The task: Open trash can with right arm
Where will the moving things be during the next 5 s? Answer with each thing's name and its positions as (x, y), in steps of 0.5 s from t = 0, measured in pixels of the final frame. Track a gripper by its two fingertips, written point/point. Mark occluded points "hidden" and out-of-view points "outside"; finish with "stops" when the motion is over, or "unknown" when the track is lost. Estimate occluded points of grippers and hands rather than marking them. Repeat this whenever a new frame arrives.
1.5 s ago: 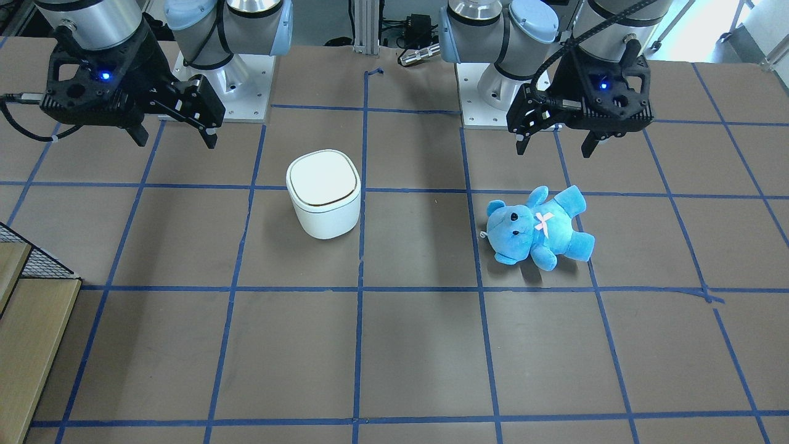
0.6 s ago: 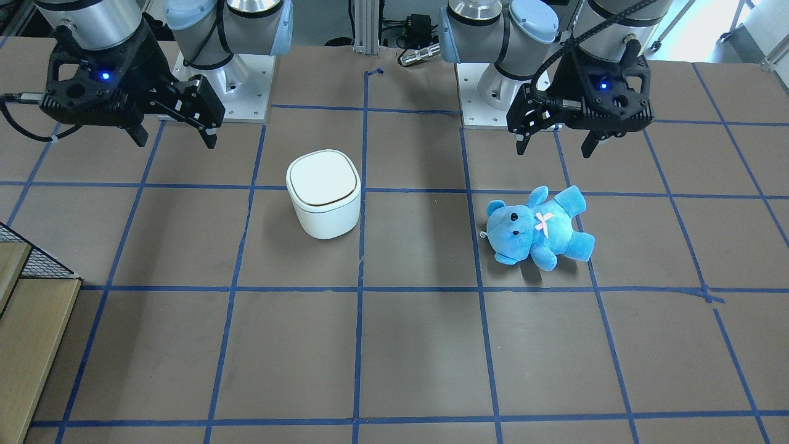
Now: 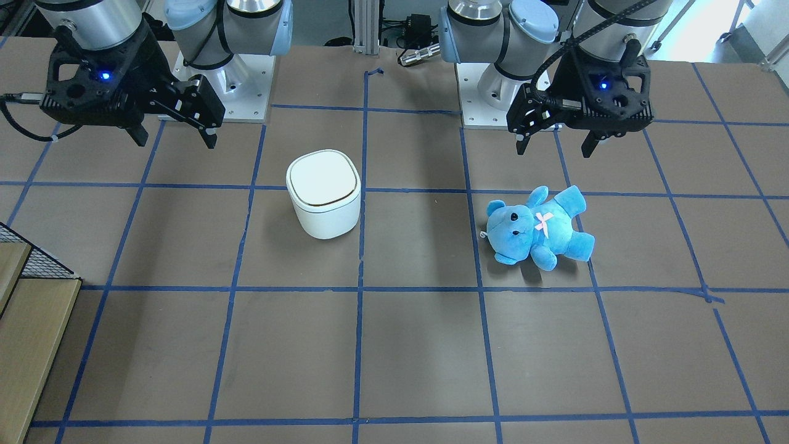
robot's right gripper: (210, 144)/(147, 140) (217, 143)/(156, 137) (290, 140)/(233, 128) (315, 140)/(261, 126) (338, 149)/(288, 134) (332, 152)/(313, 146) (330, 157)/(330, 157) (329, 159)/(329, 159) (312, 163)/(312, 163) (312, 169)/(312, 169) (306, 178)/(306, 178)

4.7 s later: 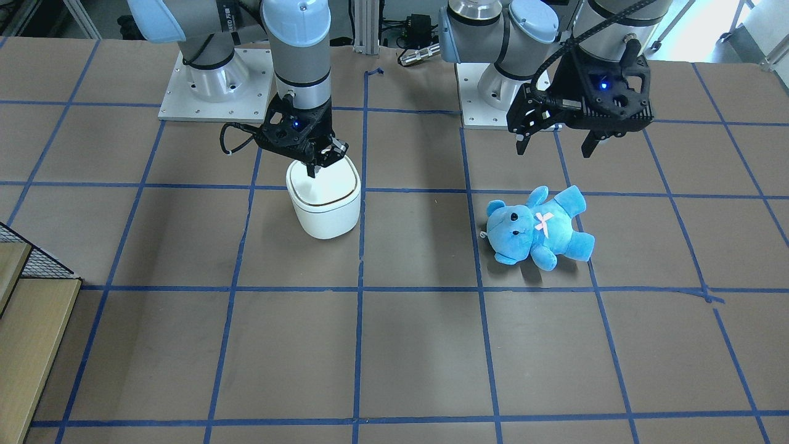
robot's right gripper: (311, 173)/(311, 173) (305, 179)/(305, 179) (310, 179)/(310, 179) (312, 180)/(312, 180) (312, 180)/(312, 180) (318, 178)/(318, 178) (328, 164)/(328, 164) (328, 147)/(320, 145) (337, 146)/(294, 135) (329, 148)/(300, 140) (314, 152)/(314, 152)

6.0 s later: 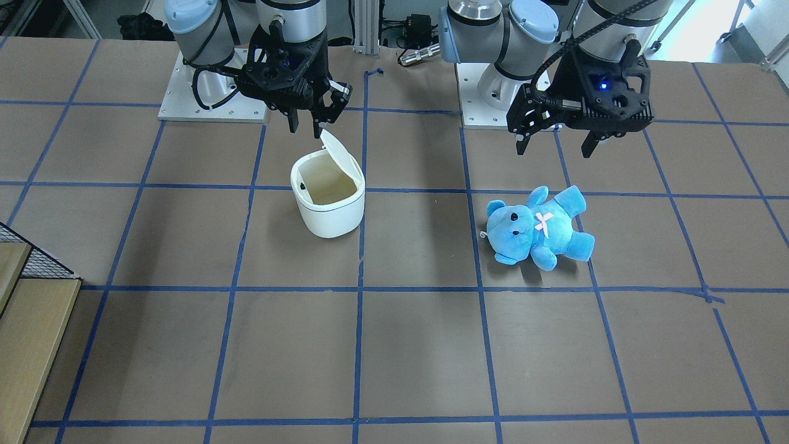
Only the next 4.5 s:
robot's right gripper: (315, 135)/(294, 130) (303, 137)/(243, 128) (266, 144)/(201, 142) (227, 153)/(160, 152) (207, 151)/(141, 149) (199, 148)/(134, 142) (194, 141)/(129, 133) stops

